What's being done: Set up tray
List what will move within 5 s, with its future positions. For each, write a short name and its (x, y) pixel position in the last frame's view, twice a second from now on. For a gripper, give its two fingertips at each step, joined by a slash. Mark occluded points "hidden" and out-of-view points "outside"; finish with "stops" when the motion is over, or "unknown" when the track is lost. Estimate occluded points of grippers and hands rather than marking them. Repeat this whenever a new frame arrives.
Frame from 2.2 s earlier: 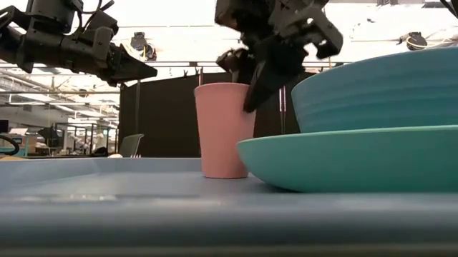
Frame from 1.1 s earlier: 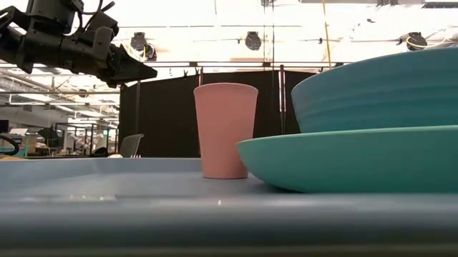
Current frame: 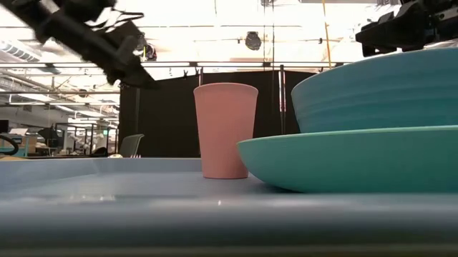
yellow cloth napkin: (25, 163) (25, 163) (25, 163) (25, 163) (25, 163) (25, 163) (25, 163) (25, 163) (25, 163) (30, 163) (34, 163)
robot's left gripper: (162, 88)/(163, 87) (170, 101)/(172, 101) (115, 134)/(125, 136) (44, 139)/(57, 142) (19, 128)/(37, 128) (34, 130)/(53, 129) (25, 154)/(41, 151) (27, 161)/(44, 161) (25, 175)/(40, 180) (67, 143)/(81, 146) (52, 169)/(66, 177)
robot's right gripper: (356, 37)/(356, 37) (357, 41)/(357, 41) (359, 48)/(359, 48) (360, 49)/(360, 49) (359, 45)/(359, 45) (357, 38)/(357, 38) stops

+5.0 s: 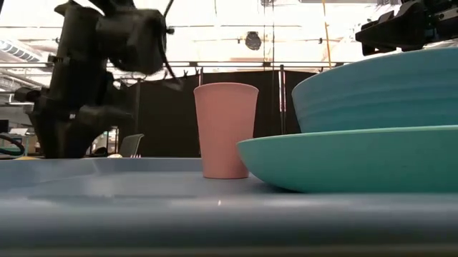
yellow cloth napkin: (34, 163) (34, 163) (34, 163) (34, 163) (34, 163) (34, 163) (35, 163) (40, 161) (56, 152) (68, 136) (72, 158)
robot's left gripper: (52, 169)/(66, 177) (50, 167)/(63, 176) (56, 157)/(69, 165) (49, 175)/(60, 187) (52, 148)/(60, 156) (42, 155)/(62, 173) (43, 180)/(55, 190) (52, 184)/(53, 184) (63, 138)/(63, 138) (77, 85)/(77, 85) (95, 116)/(96, 116)

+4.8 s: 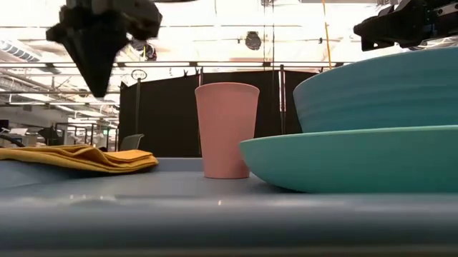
yellow cloth napkin: (72, 158) (72, 158) (72, 158) (70, 158) (65, 145) (74, 134) (85, 153) (87, 169) (87, 169) (86, 167) (78, 157)
robot's left gripper: (97, 100)/(97, 100) (94, 117)/(100, 118) (106, 127)/(108, 131) (71, 157)/(62, 176) (67, 156)/(67, 157) (92, 138)/(95, 138) (112, 142)/(122, 140) (114, 119)/(121, 94) (49, 114)/(40, 111) (17, 171)/(16, 171) (100, 154)/(98, 153)

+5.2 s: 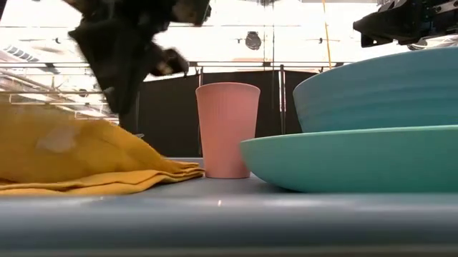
pink cup: (227, 130) (226, 129) (222, 128) (222, 130) (215, 140) (218, 140) (220, 141) (219, 122) (215, 91) (216, 126) (215, 127)
yellow cloth napkin: (75, 153) (84, 172) stops
teal green plate: (389, 159) (389, 159) (389, 159) (389, 159) (389, 159) (389, 159) (389, 159) (394, 144) (402, 118) stops
blue ribbed bowl: (409, 106) (409, 106) (409, 106) (409, 106) (409, 106) (409, 106) (409, 106) (416, 90) (426, 64) stops
robot's left gripper: (117, 117)/(112, 115) (158, 138)/(152, 138) (147, 172)/(119, 173) (163, 158)/(138, 158) (207, 108)/(187, 106) (202, 105)/(183, 106) (227, 122)/(213, 133) (222, 106)/(221, 106) (209, 87)/(209, 87) (220, 112)/(220, 112) (219, 116)/(219, 116)
robot's right gripper: (354, 25)/(354, 25) (354, 28)/(354, 28) (350, 34)/(350, 34) (350, 35)/(350, 35) (349, 34)/(349, 34) stops

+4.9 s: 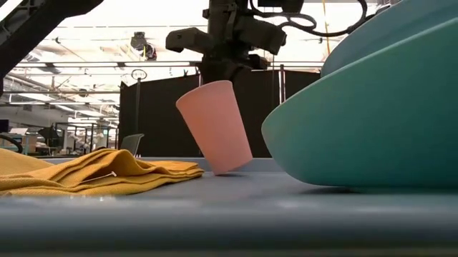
pink cup: (215, 127) (215, 126) (217, 127) (225, 131) stops
teal green plate: (402, 118) (402, 118) (402, 118) (402, 118) (402, 118) (402, 118) (402, 118) (402, 118) (402, 118) (399, 117) (408, 128)
blue ribbed bowl: (426, 64) (426, 64) (426, 64) (426, 64) (426, 64) (426, 64) (426, 64) (426, 64) (425, 64) (423, 65) (420, 75)
robot's left gripper: (219, 114)/(219, 114) (220, 116)/(220, 116) (231, 119)/(227, 119) (241, 100)/(224, 104) (201, 9)/(195, 7) (167, 47)/(167, 47) (153, 75)/(153, 74) (154, 70)/(154, 68) stops
robot's right gripper: (348, 31)/(348, 31) (348, 30)/(348, 30) (349, 30)/(349, 30) (349, 30)/(349, 30) (351, 29)/(351, 29) (355, 7)/(355, 7) (423, 67)/(422, 67) (450, 106)/(426, 118) outside/(443, 143) outside/(456, 164) (457, 162)/(450, 164)

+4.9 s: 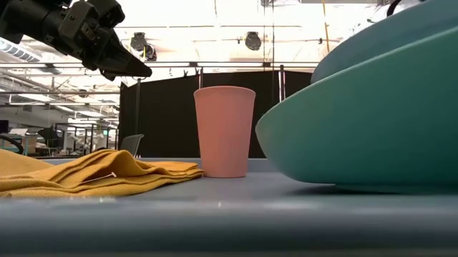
yellow cloth napkin: (84, 172) (94, 176) stops
teal green plate: (397, 120) (435, 151) (406, 154) (396, 159) (391, 159) (387, 160) (384, 162) (381, 163) (379, 164) stops
blue ribbed bowl: (420, 70) (408, 96) (362, 114) (348, 119) (343, 119) (339, 119) (337, 119) (335, 120) (354, 105) (378, 94) (394, 114)
robot's left gripper: (154, 71)/(153, 69) (154, 71)/(153, 69) (154, 71)/(153, 69) (154, 71)/(153, 69) (154, 71)/(153, 70) (153, 72)/(153, 70) (151, 75)/(150, 74) (148, 81)/(147, 80) stops
robot's right gripper: outside/(454, 165) (420, 163)/(419, 163) (376, 152)/(376, 151) (374, 151)/(372, 150) (370, 124)/(362, 123) (369, 58)/(351, 62) (391, 57)/(342, 60) (391, 111)/(352, 105) (365, 115)/(364, 114) (437, 90)/(437, 90) outside/(457, 117)

